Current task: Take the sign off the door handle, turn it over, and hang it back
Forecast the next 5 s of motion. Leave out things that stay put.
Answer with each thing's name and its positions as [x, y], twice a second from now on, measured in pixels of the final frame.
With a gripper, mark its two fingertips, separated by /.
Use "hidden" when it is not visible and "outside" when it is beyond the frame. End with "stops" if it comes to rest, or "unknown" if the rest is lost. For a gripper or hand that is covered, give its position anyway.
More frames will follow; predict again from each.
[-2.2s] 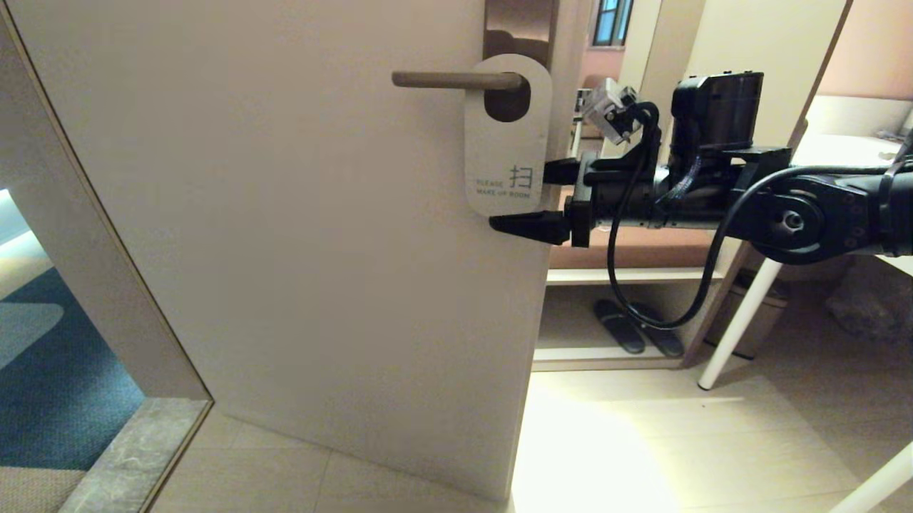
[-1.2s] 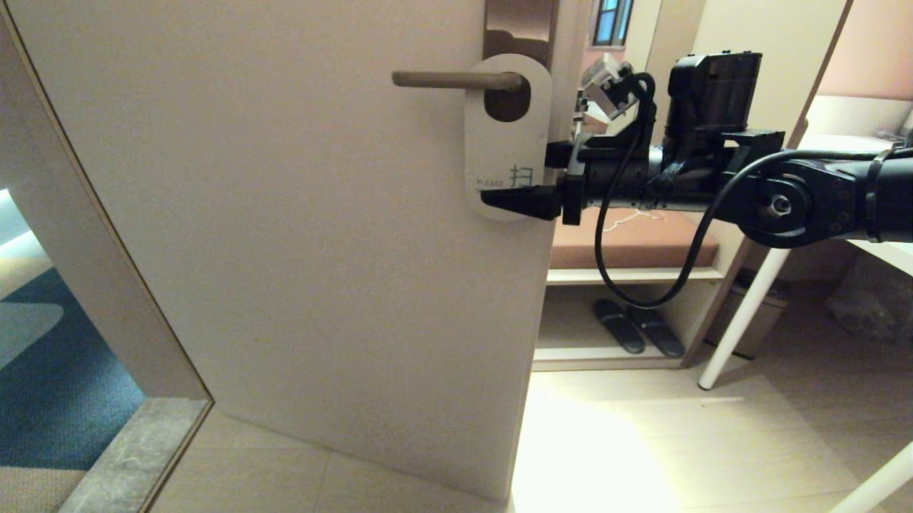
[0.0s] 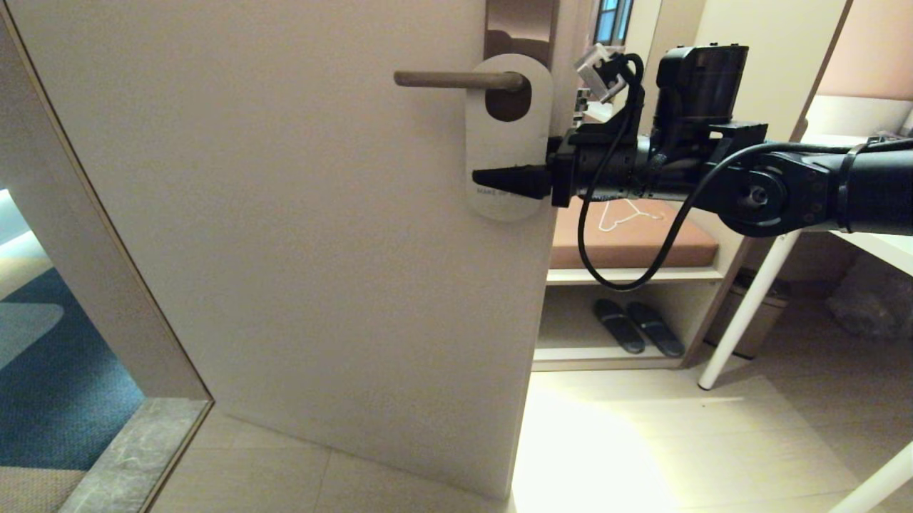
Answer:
white door hanger sign: [508, 138] [507, 139] [506, 139] [505, 139] [508, 138] [500, 134] [494, 129] [489, 119] [474, 119] [461, 122] [459, 133]
robot's right gripper: [474, 170]/[504, 144] [469, 167]/[499, 142] [476, 162]/[494, 146] [486, 154]/[487, 154] [487, 153]/[488, 153] [475, 149]/[476, 148] [472, 147]/[473, 146] [462, 131]/[464, 130] [443, 127]/[445, 126] [441, 137]/[442, 136] [449, 146]/[451, 145]

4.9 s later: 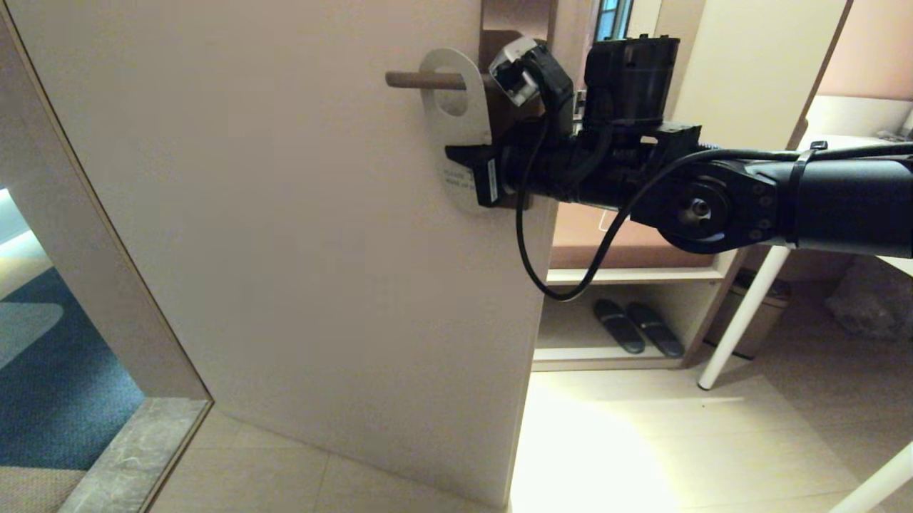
white door hanger sign: [458, 133] [463, 134] [469, 128] [472, 123] [465, 118] [454, 115] [438, 120] [433, 131] [435, 134] [428, 127] [421, 120]
robot's right gripper: [448, 145]/[450, 144] [453, 145]/[454, 144] [462, 140]/[464, 139] [462, 137]/[464, 136] [456, 133]/[458, 133] [433, 110]/[435, 110] [419, 115]/[421, 115] [414, 127]/[416, 127] [438, 144]/[440, 144] [428, 127]/[430, 127] [411, 126]/[413, 125]

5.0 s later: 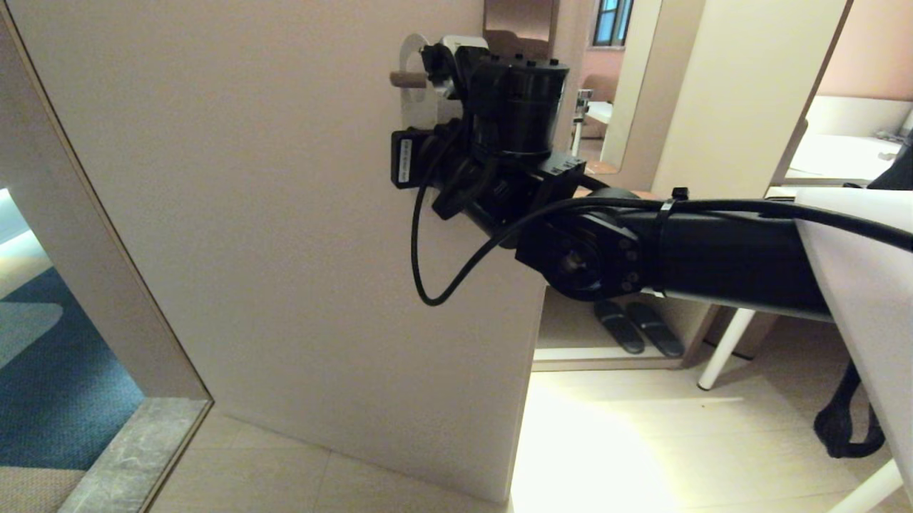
white door hanger sign: [421, 120] [414, 126] [397, 121] [377, 116] [366, 131] [387, 158] [410, 183] [430, 211] [441, 244] [439, 244] [425, 227]
robot's left gripper: outside outside outside outside outside outside outside outside outside outside [109, 448]/[110, 450]
robot's right gripper: [411, 126]/[413, 125] [400, 136]/[402, 136] [376, 127]/[378, 127] [362, 121]/[365, 120] [344, 141]/[346, 141] [377, 172]/[379, 171] [405, 196]/[407, 195] [411, 227]/[413, 226] [429, 259]/[431, 257] [427, 259]/[429, 257] [408, 240]/[410, 238]

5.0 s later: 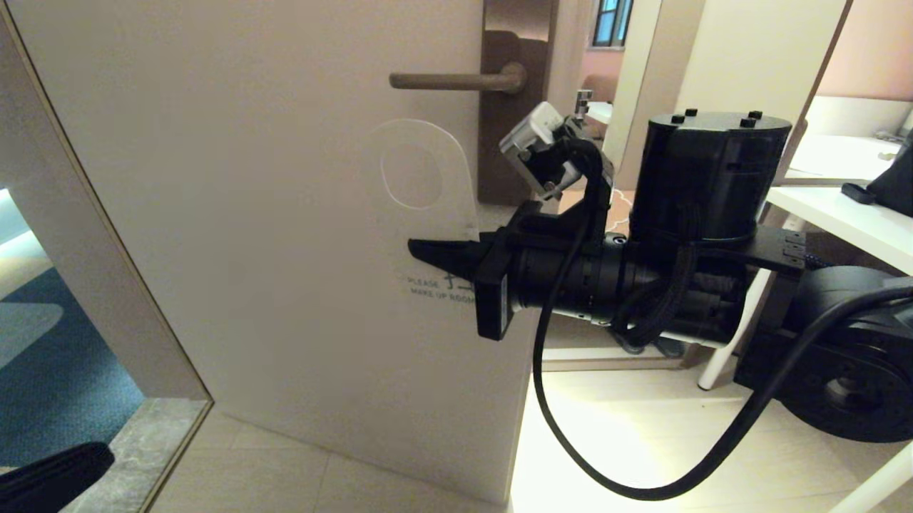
white door hanger sign: [425, 227] [422, 224] [415, 239] [413, 270] [419, 286] [426, 277] [423, 265] [420, 258] [413, 253] [405, 243] [404, 237]
robot's left gripper: [109, 448]/[110, 450] [249, 383]/[249, 385] [320, 321]/[321, 322] [333, 344]/[334, 345] [320, 348]/[332, 379] [327, 356]/[340, 433] [349, 361]/[372, 445] [375, 329]/[409, 398] [409, 330]/[452, 401] [426, 309]/[475, 367] [428, 311]/[478, 365]
robot's right gripper: [408, 240]/[410, 238] [399, 241]/[401, 239] [395, 250]/[397, 249] [389, 297]/[391, 294] [399, 313]/[401, 310] [404, 305]/[406, 303] [400, 294]/[401, 291] [395, 289]/[396, 286] [393, 289]/[394, 287] [380, 271]/[381, 269] [382, 260]/[384, 258]

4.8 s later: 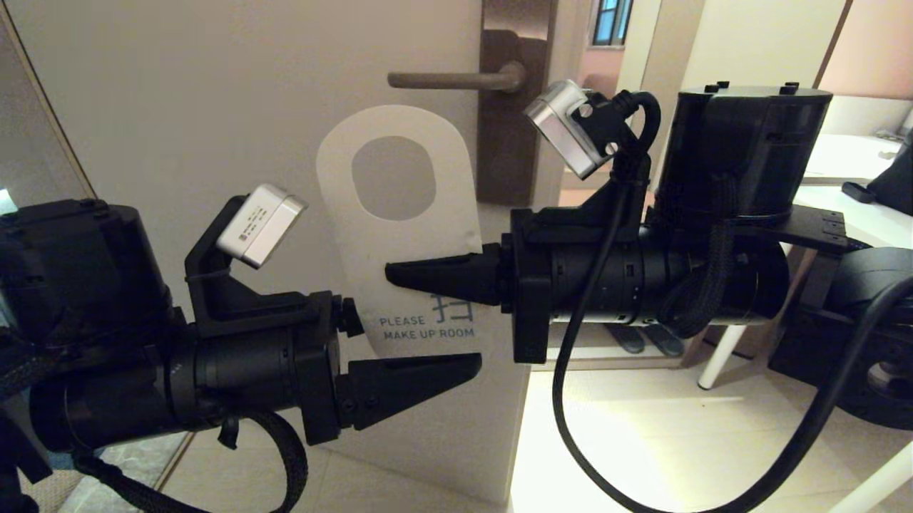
white door hanger sign: [404, 239] [403, 235] [403, 230] [402, 227] [399, 229] [395, 233] [396, 246] [385, 235] [396, 242] [391, 256] [377, 271]
robot's left gripper: [429, 311]/[478, 365] [428, 309]/[477, 360] [426, 289]/[475, 331] [434, 302]/[482, 348] [441, 308]/[491, 360] [450, 313]/[501, 369] [461, 318]/[486, 343] [468, 325]/[475, 332] [466, 331]/[472, 339] [458, 345]/[464, 353] [447, 358]/[453, 367]
robot's right gripper: [383, 265]/[384, 263] [379, 237]/[381, 236] [380, 244]/[382, 243] [379, 247]/[380, 246] [376, 251]/[378, 249] [366, 259]/[367, 258] [365, 261]/[367, 259] [360, 266]/[362, 263] [349, 303]/[375, 271] [346, 330]/[394, 267] [349, 320]/[406, 251]

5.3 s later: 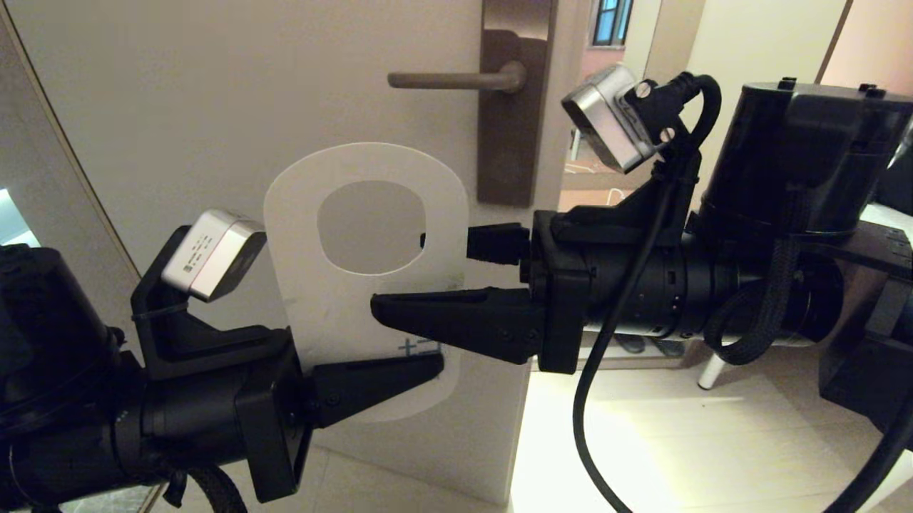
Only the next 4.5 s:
white door hanger sign: [368, 281] [357, 294] [312, 300] [267, 302] [251, 334] [199, 389] [112, 430] [54, 407] [33, 264] [68, 107]
robot's left gripper: [434, 358]/[439, 366] [425, 361]/[430, 369] [395, 373]/[399, 382] [347, 351]/[352, 357] [305, 353]/[314, 360] [258, 403]/[267, 411] [200, 438]/[210, 448] [155, 412]/[164, 423] [128, 327]/[137, 332] [171, 170]/[181, 169]
robot's right gripper: [363, 299]/[420, 234] [397, 286]/[446, 216] [561, 192]/[568, 159] [689, 178]/[706, 174] [793, 290]/[795, 290] [828, 418]/[829, 417] outside outside stops

